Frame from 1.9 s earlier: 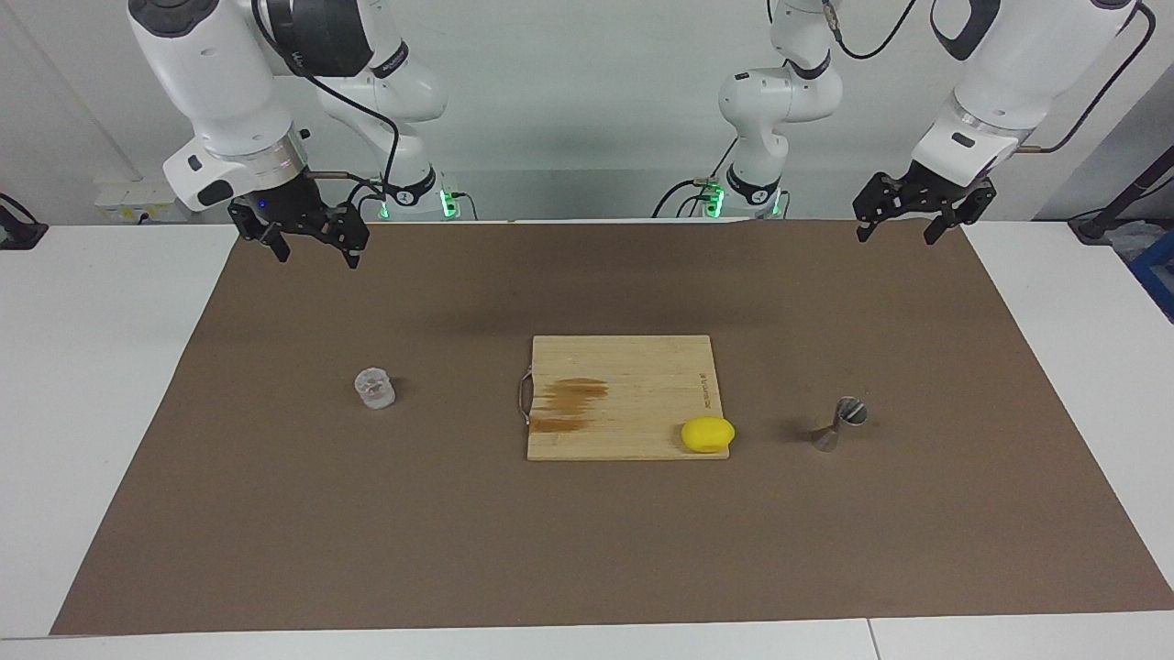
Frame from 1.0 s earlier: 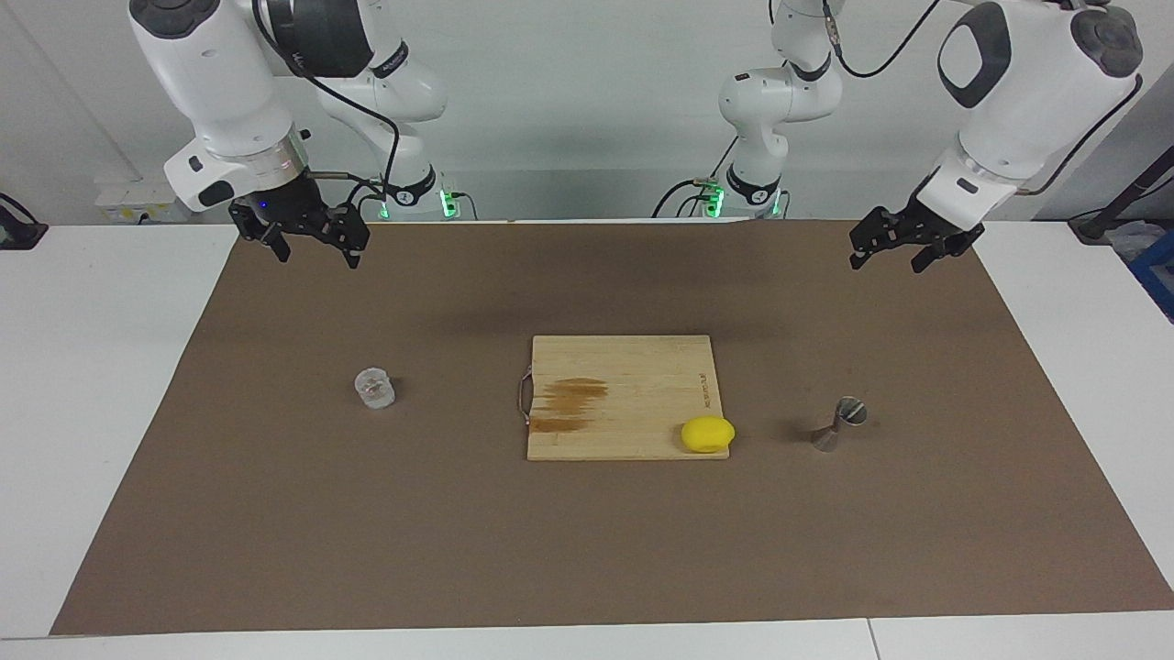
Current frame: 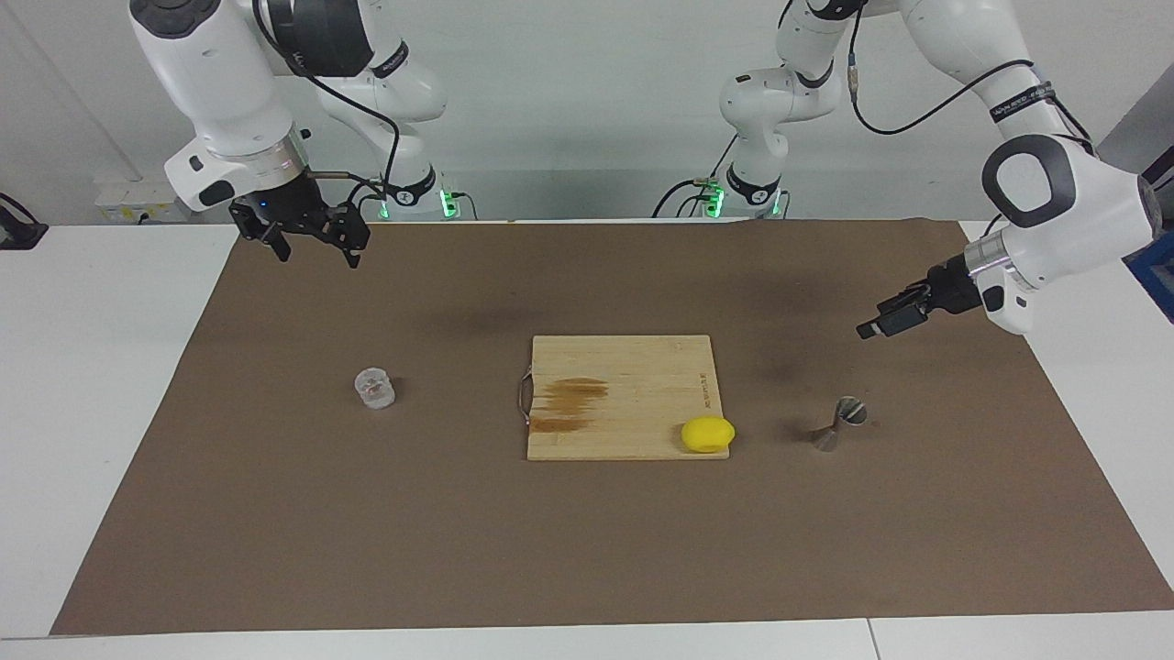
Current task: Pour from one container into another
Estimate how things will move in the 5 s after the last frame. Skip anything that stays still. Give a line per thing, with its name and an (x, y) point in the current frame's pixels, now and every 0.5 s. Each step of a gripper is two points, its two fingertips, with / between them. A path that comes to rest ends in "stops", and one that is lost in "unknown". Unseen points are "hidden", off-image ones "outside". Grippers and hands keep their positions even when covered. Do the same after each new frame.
robot's left gripper: (866, 337)/(877, 312) (881, 370)/(863, 330) (898, 394)/(862, 351) (896, 413)/(855, 371) (887, 426)/(843, 383) (880, 432)/(836, 390) (881, 435)/(836, 393) (875, 435)/(834, 397) (873, 435)/(834, 399) (872, 435)/(837, 402) (864, 432)/(839, 410)

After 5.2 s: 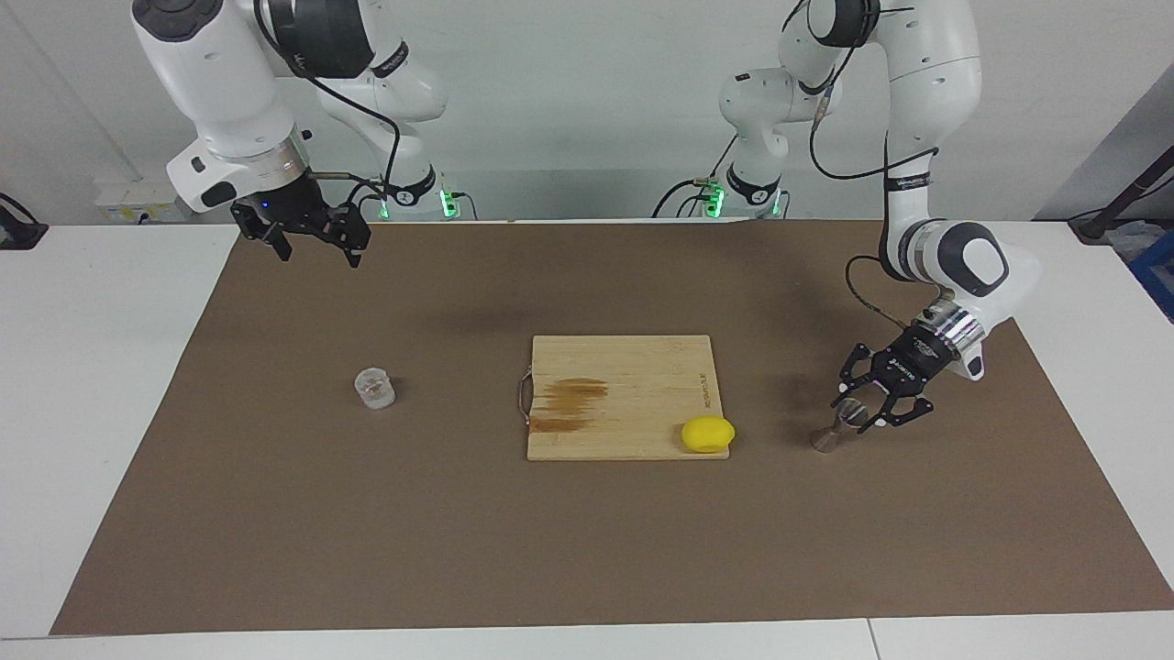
metal jigger: (840, 424) (761, 417) (670, 398) (601, 386) (578, 383) (561, 380) stops
robot's left gripper: (862, 433)/(837, 409) (784, 422)/(763, 394) (649, 395)/(636, 367) (579, 383)/(567, 358) (559, 387)/(548, 362) (556, 388)/(545, 363) (554, 387)/(544, 363) (570, 398)/(550, 352) (582, 396)/(559, 349) (647, 389)/(627, 342) (726, 391)/(712, 353)
robot's right gripper: (289, 255)/(353, 262) (285, 253)/(350, 259) (281, 253)/(345, 260) (274, 253)/(338, 261) (270, 248)/(333, 257) (274, 248)/(332, 265) (291, 274)/(330, 304) (287, 310)/(304, 351) (322, 366)/(322, 411) (345, 373)/(341, 418) (370, 375)/(365, 417)

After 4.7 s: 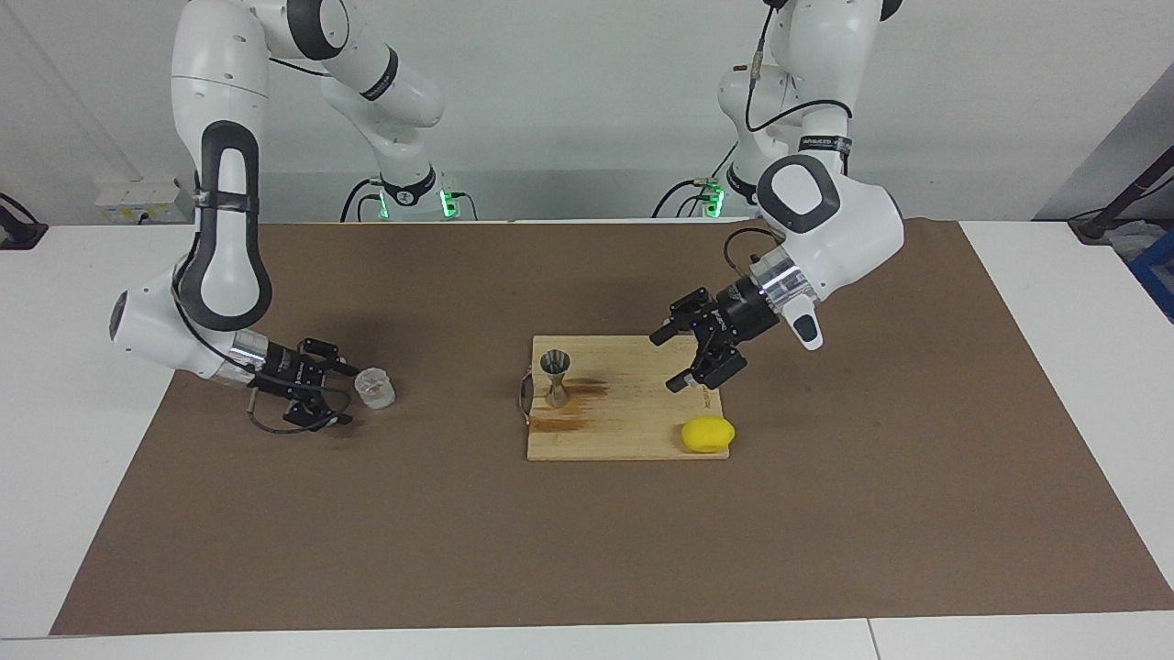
small clear glass: (374, 387) (374, 387) (374, 387) (371, 388) (379, 395) (434, 394) (473, 388) (494, 383) (515, 377) (526, 372) (526, 372)
robot's left gripper: (673, 387)/(656, 344) (778, 399)/(766, 363) (881, 384)/(877, 351) (892, 334)/(929, 319) (888, 266)/(946, 262) (873, 240)/(935, 237) (884, 239)/(944, 236) (865, 239)/(926, 236) stops
robot's right gripper: (353, 376)/(347, 420) (375, 374)/(370, 416) (384, 374)/(381, 416) (384, 386)/(382, 409) (392, 397)/(387, 421) (452, 396)/(451, 422) (499, 394)/(498, 420) (516, 386)/(517, 412) (511, 380)/(515, 406) (524, 374)/(531, 398) (525, 371)/(535, 395)

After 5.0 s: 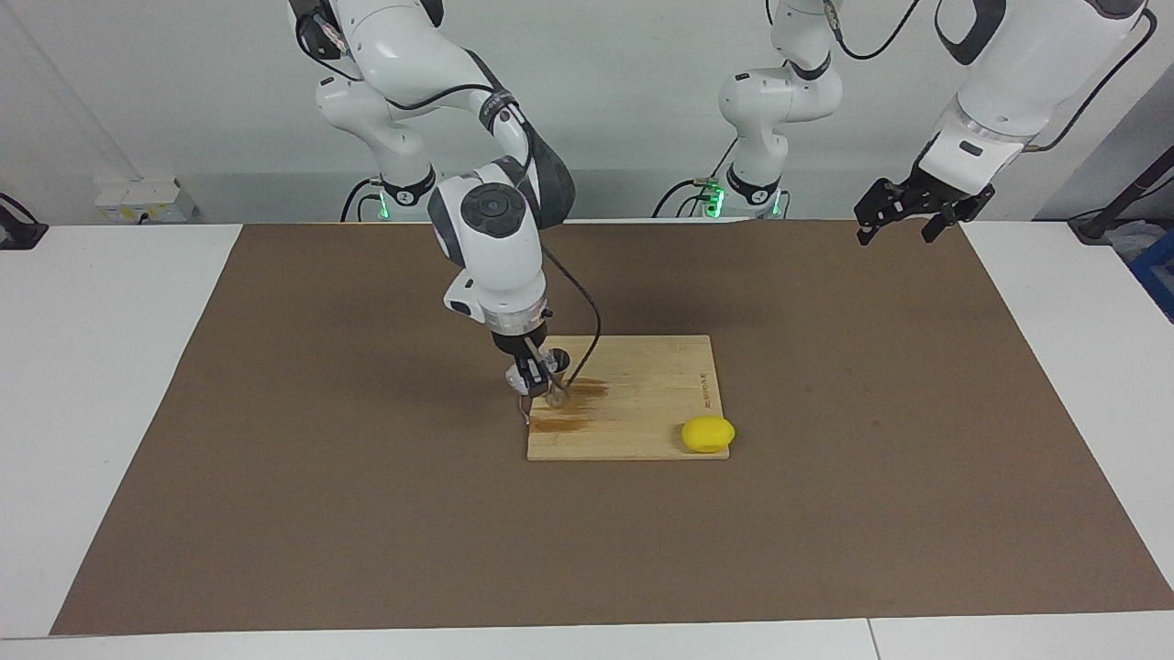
small clear glass: (526, 372) (525, 374) (521, 374) (526, 374) (525, 374) (525, 374) (523, 371) (493, 381) (435, 395) (394, 398) (382, 396)
robot's right gripper: (525, 371)/(535, 395) (521, 372)/(532, 395) (517, 374)/(528, 397) (523, 372)/(535, 394) (522, 372)/(534, 394) (522, 371)/(532, 394) (519, 372)/(525, 397) (496, 381)/(498, 407) (449, 398)/(445, 425) (409, 399)/(403, 424) (391, 395)/(386, 420)

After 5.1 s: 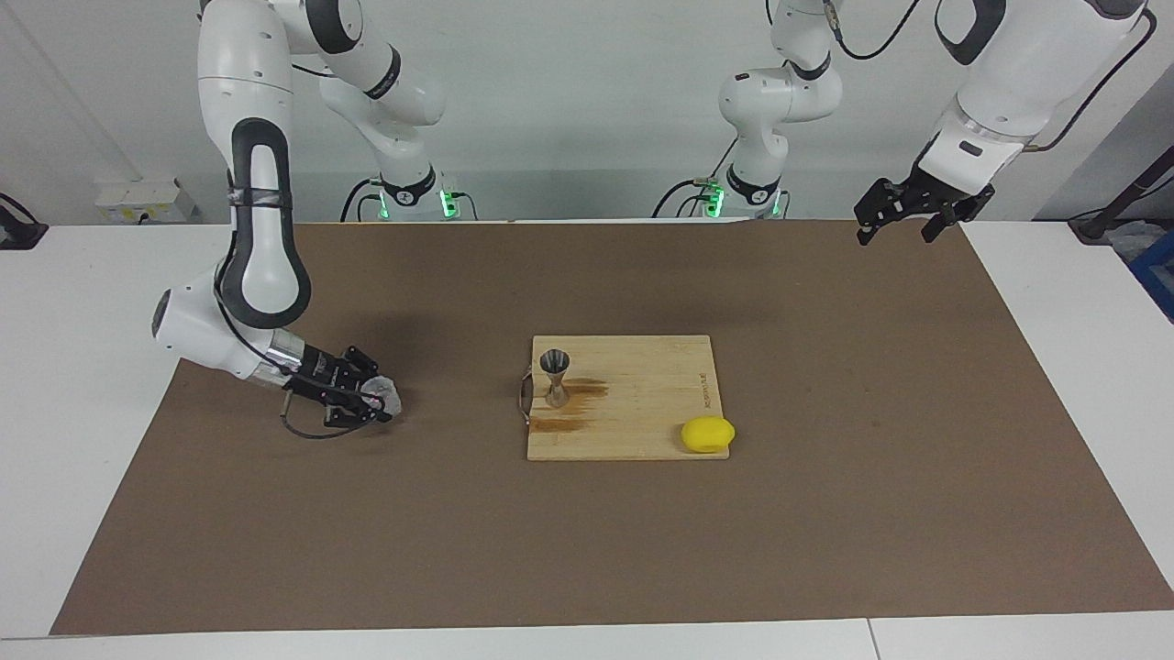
robot's right gripper: (394, 394)/(390, 418) (395, 387)/(389, 424) (367, 378)/(366, 419) (331, 357)/(354, 388) (337, 349)/(381, 365) (324, 314)/(376, 323) (300, 278)/(364, 286) (310, 268)/(373, 277) (293, 254)/(356, 264) (296, 245)/(359, 253) (301, 245)/(364, 252)

